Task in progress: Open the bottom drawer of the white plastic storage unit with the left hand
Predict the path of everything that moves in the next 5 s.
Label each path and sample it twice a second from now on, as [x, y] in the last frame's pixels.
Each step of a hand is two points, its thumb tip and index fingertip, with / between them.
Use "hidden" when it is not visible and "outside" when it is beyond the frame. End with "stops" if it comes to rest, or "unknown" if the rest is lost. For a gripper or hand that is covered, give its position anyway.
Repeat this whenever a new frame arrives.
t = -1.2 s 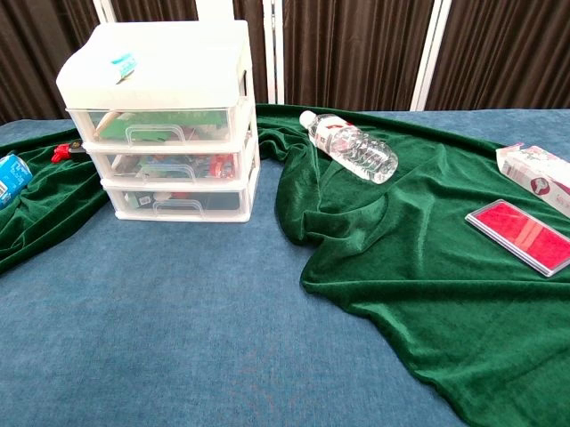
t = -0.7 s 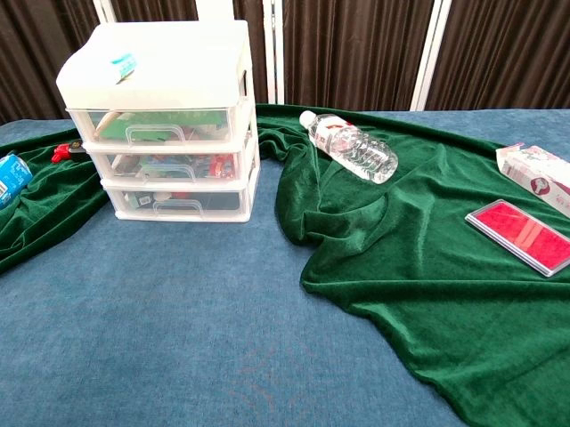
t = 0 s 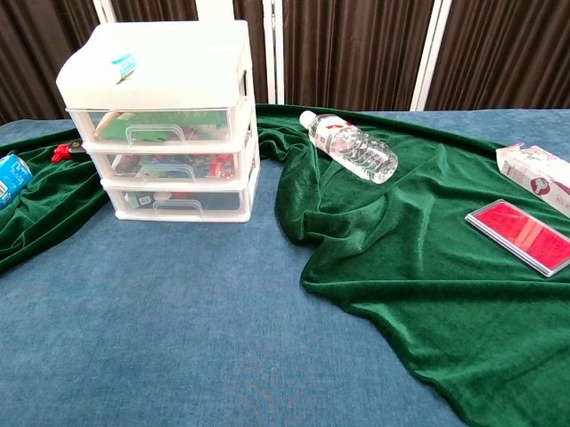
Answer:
left five-fingered robot hand: outside outside [74, 220]/[102, 191] [122, 228]/[145, 208] [149, 232]/[169, 214] [165, 230]/[185, 215] [176, 225]/[197, 213] [183, 226]/[204, 215] [178, 233]/[203, 222] [169, 242]/[200, 236] [154, 230]/[187, 214]

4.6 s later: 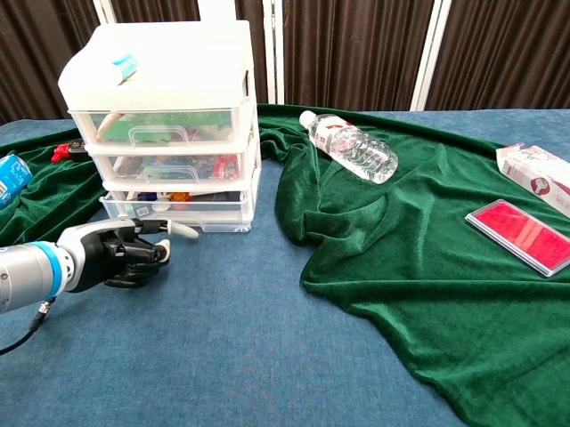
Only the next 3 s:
clear plastic drawer with markers: [176, 210] [176, 210] [176, 210] [177, 211] [175, 218] [170, 227] [167, 233]
left five-fingered robot hand: [166, 242]/[197, 235] [152, 227]/[185, 209] [138, 220]/[172, 202] [136, 217]/[166, 207] [136, 219]/[159, 222] [127, 229]/[149, 240] [119, 240]/[142, 252]

